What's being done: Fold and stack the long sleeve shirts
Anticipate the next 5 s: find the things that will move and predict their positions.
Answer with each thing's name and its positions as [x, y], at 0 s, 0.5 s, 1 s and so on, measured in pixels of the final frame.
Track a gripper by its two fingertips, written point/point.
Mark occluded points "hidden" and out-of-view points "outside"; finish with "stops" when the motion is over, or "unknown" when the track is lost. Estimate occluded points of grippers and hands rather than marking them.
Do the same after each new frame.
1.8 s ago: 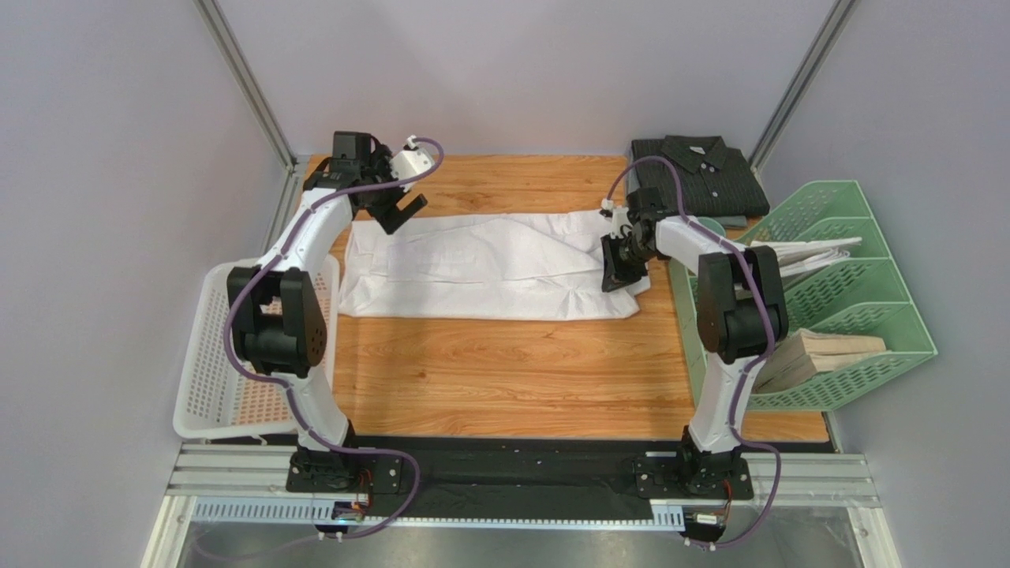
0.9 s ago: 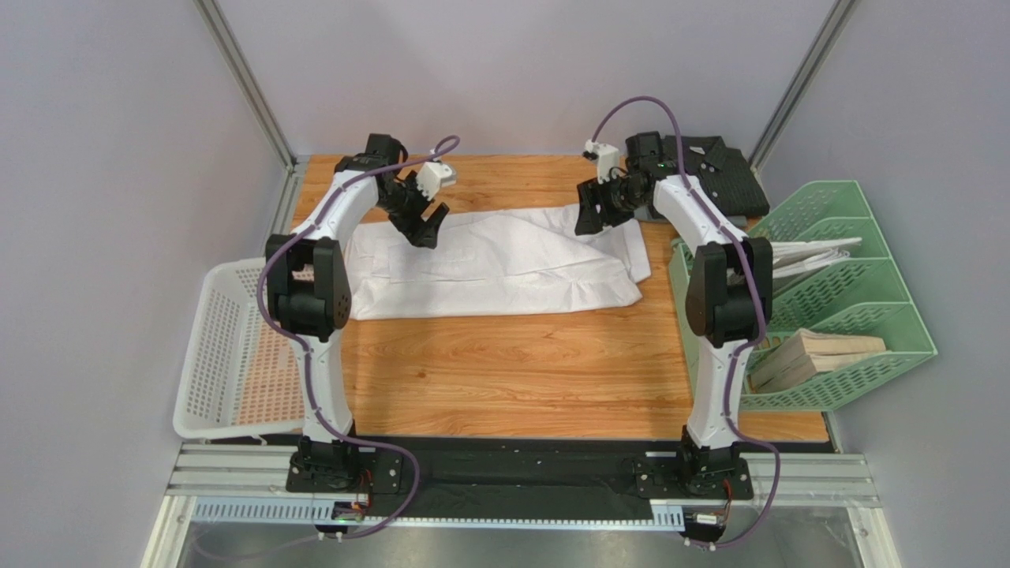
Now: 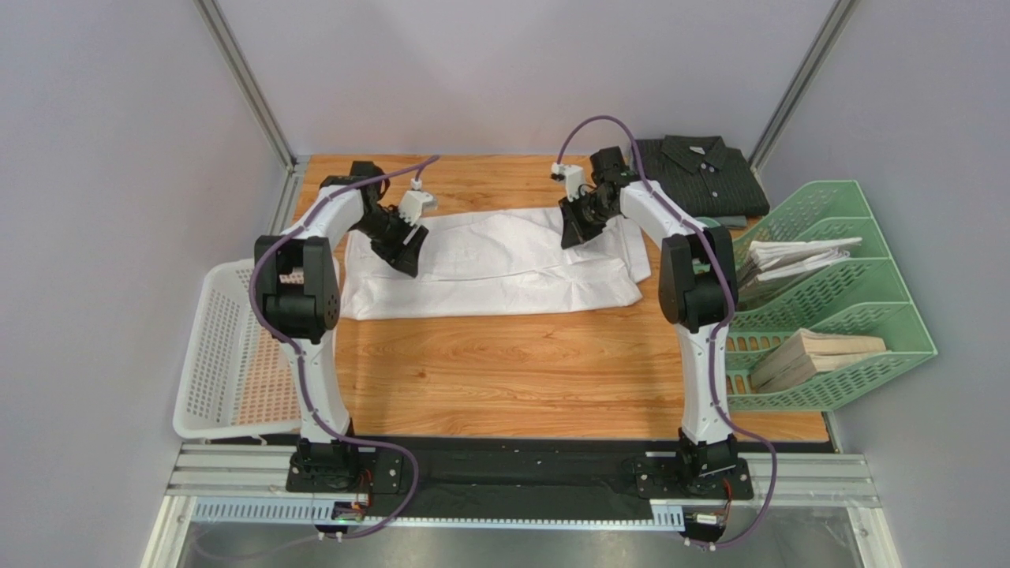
white long sleeve shirt: [496, 263] [496, 263] [496, 263] [490, 267] [484, 273] [481, 281] [489, 293] [511, 314] [521, 301] [521, 281] [521, 281]
robot's left gripper: [403, 263]/[417, 275] [392, 251]/[410, 265] [382, 245]/[401, 261] [379, 273]/[392, 283] [395, 330]/[404, 340] [402, 280]/[412, 293] [426, 344]/[429, 352] [495, 339]/[503, 357] [437, 267]/[463, 287] [412, 223]/[444, 248] [481, 305]/[492, 339]
robot's right gripper: [565, 247]/[565, 247] [565, 234]/[568, 232] [588, 238]/[601, 229] [593, 282]/[601, 278] [582, 227]/[590, 221] [575, 184]/[589, 174] [601, 222]/[614, 216] [597, 251]/[605, 247] [572, 230]/[576, 226] [553, 205]/[578, 182] [561, 222]/[577, 197]

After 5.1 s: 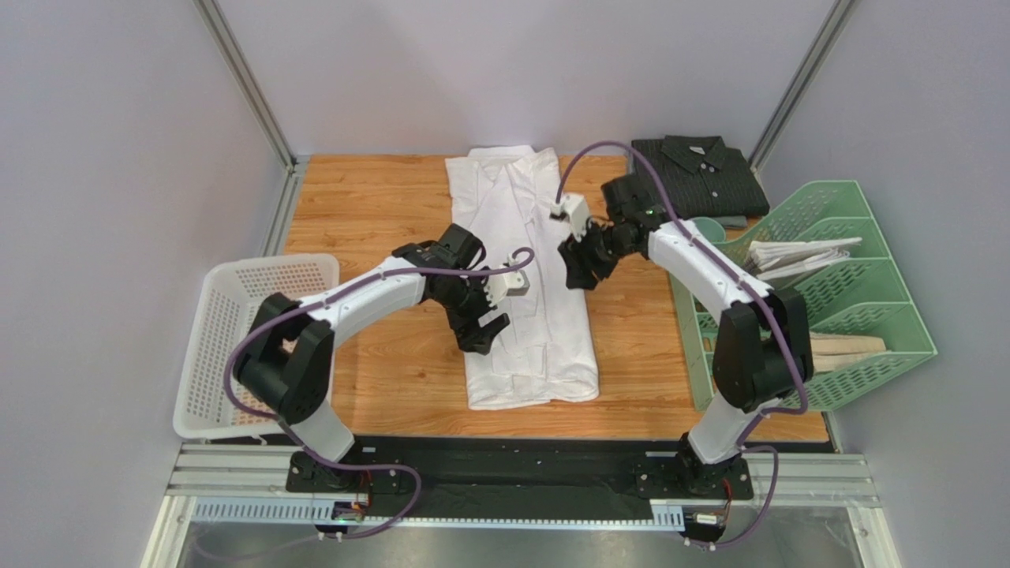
white long sleeve shirt: [521, 281] [518, 280] [511, 278] [510, 278] [510, 278] [510, 278] [510, 281] [513, 303] [511, 275] [510, 245] [510, 243]
robot's left gripper: [478, 321]/[488, 352] [461, 329]/[467, 358] [446, 318]/[450, 356] [455, 371]/[442, 410] [472, 365]/[463, 388] [466, 361]/[452, 397] [469, 376]/[468, 378] [466, 401]/[466, 401] [469, 356]/[469, 356] [471, 249]/[471, 249] [470, 244]/[471, 248]
robot's right gripper: [568, 286]/[577, 272] [562, 355]/[565, 352] [559, 351]/[572, 327] [583, 411]/[572, 377] [559, 380]/[553, 363] [593, 396]/[578, 365] [563, 360]/[563, 360] [573, 395]/[573, 395] [571, 346]/[571, 346] [555, 248]/[555, 248] [557, 255]/[558, 243]

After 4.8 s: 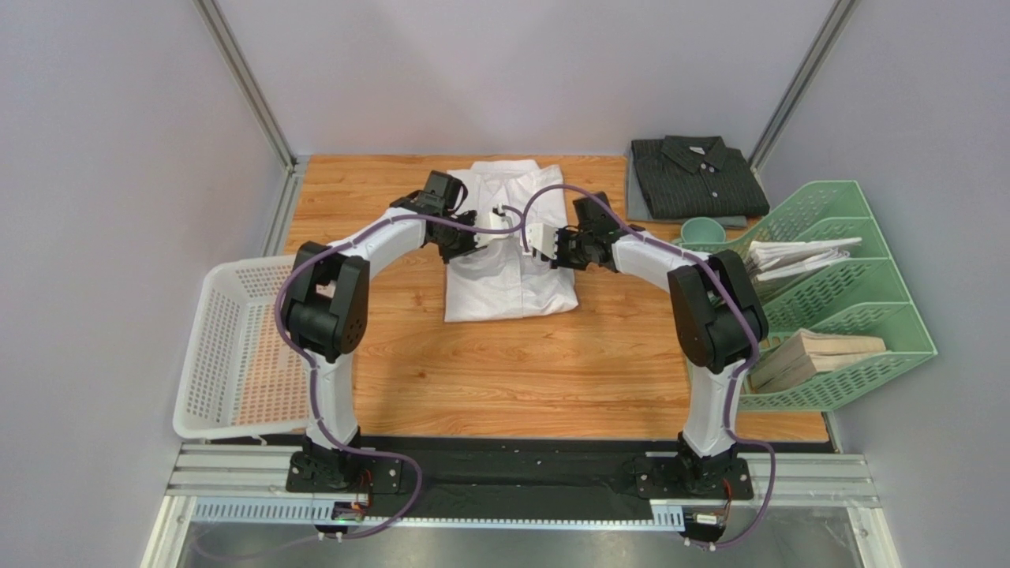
robot's left gripper: [469, 254]/[469, 254] [444, 203]/[455, 219] [486, 305]/[494, 308] [482, 315]/[489, 310] [481, 285]/[488, 284] [476, 273]/[485, 272] [473, 277]/[482, 276] [469, 294]/[479, 292] [467, 295]/[477, 294] [468, 294]/[478, 293] [478, 254]/[485, 253]
robot's right gripper: [555, 257]/[555, 257] [570, 210]/[581, 186] [542, 301]/[547, 298] [542, 304]/[547, 307] [543, 266]/[548, 268] [540, 254]/[544, 255] [543, 246]/[547, 247] [533, 281]/[536, 280] [541, 249]/[545, 247] [538, 217]/[549, 213] [526, 244]/[532, 243]

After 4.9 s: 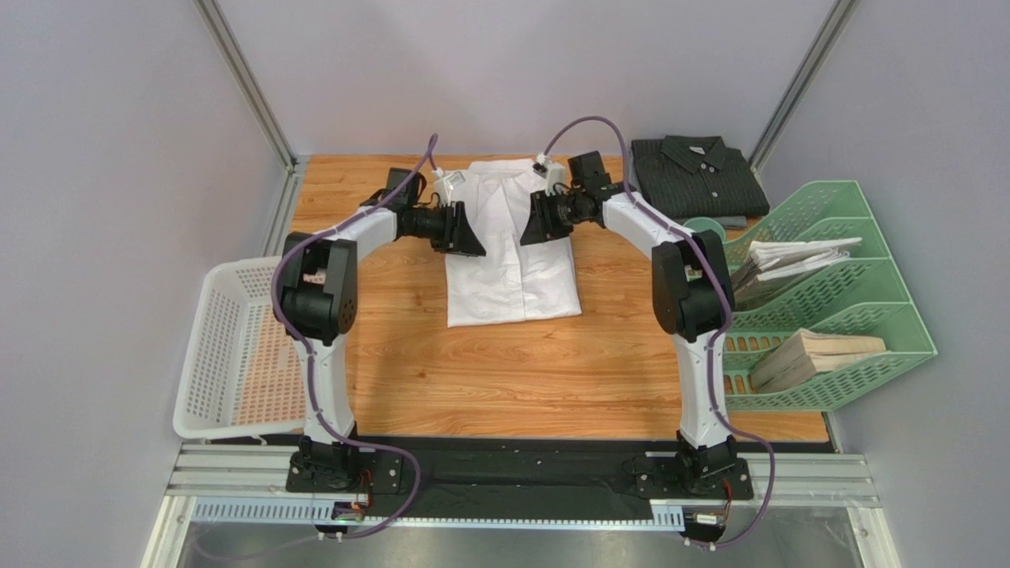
white long sleeve shirt: [510, 245] [514, 245] [511, 293] [511, 293] [509, 297] [515, 325] [525, 356] [527, 357] [526, 359] [520, 371] [511, 393]
robot's left gripper: [479, 254]/[485, 253] [473, 266]/[481, 263] [450, 287]/[462, 293] [469, 371]/[467, 396] [495, 364]/[495, 365] [497, 396]/[497, 396] [515, 349]/[515, 349] [501, 275]/[502, 302] [503, 310]/[507, 329] [470, 361]/[471, 370] [504, 338]/[504, 362]
robot's right gripper: [524, 243]/[530, 241] [547, 250]/[553, 252] [550, 299]/[555, 300] [522, 321]/[526, 320] [524, 318]/[527, 317] [520, 280]/[525, 278] [541, 255]/[546, 253] [553, 272]/[558, 270] [554, 292]/[557, 291] [545, 345]/[548, 344] [536, 313]/[539, 312]

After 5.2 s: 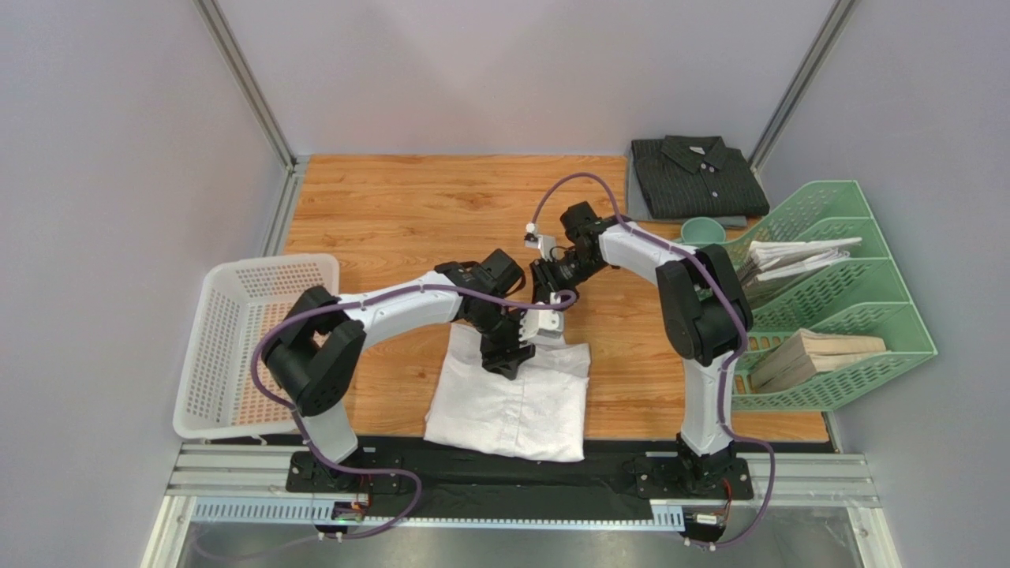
white long sleeve shirt: [511, 393] [511, 393] [513, 374] [513, 370] [513, 372] [512, 371] [509, 360] stops
robot's left gripper: [517, 355]/[515, 379] [518, 370]/[518, 370] [523, 328]/[523, 328] [519, 314]/[520, 326] [460, 306]/[473, 320] [461, 332]/[470, 335] [459, 316]/[461, 316] [464, 314]/[470, 317] [460, 325]/[468, 327] stops
robot's right gripper: [529, 323]/[532, 323] [530, 336]/[532, 336] [530, 336]/[532, 336] [534, 310]/[539, 309] [571, 327]/[585, 322] [576, 341]/[584, 338] [568, 305]/[574, 303] [604, 340]/[605, 340] [584, 357]/[585, 357] [575, 361]/[577, 362] [580, 371]/[581, 372]

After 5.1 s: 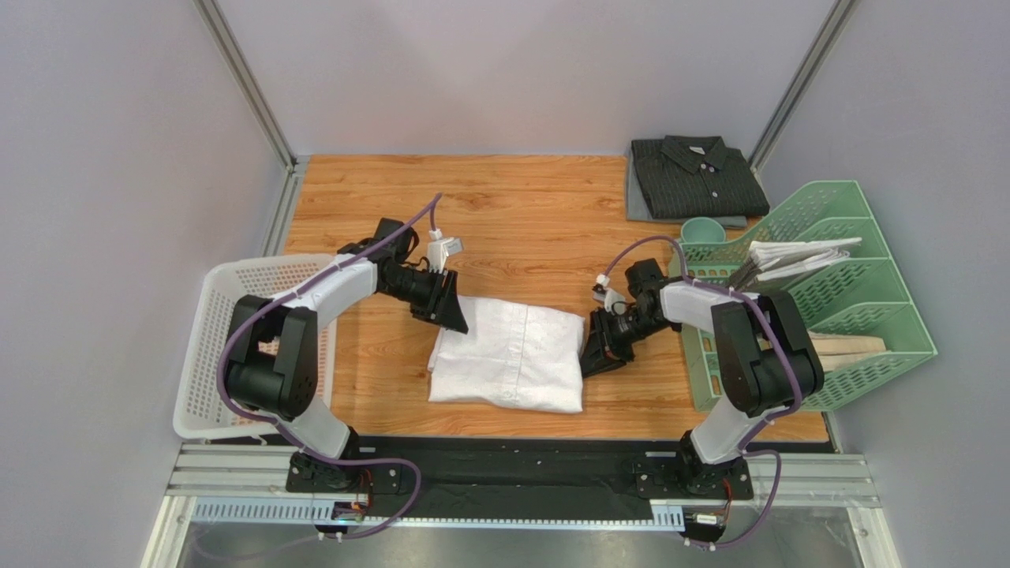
robot's left gripper: [459, 328]/[467, 330] [459, 331]/[467, 333] [456, 334]/[465, 335] [436, 333]/[452, 335] [441, 343]/[452, 343] [440, 341]/[452, 342] [448, 351]/[448, 351] [445, 344]/[445, 344] [444, 341]/[451, 342] [445, 296]/[463, 301] [466, 307]/[466, 307]
robot's right gripper: [576, 373]/[579, 374] [567, 367]/[574, 371] [563, 367]/[564, 368] [566, 369]/[566, 369] [569, 369]/[569, 369] [570, 370]/[570, 370] [573, 370]/[573, 370] [585, 368]/[585, 368] [584, 369]/[587, 370] [584, 331]/[607, 335] [588, 330]/[588, 330]

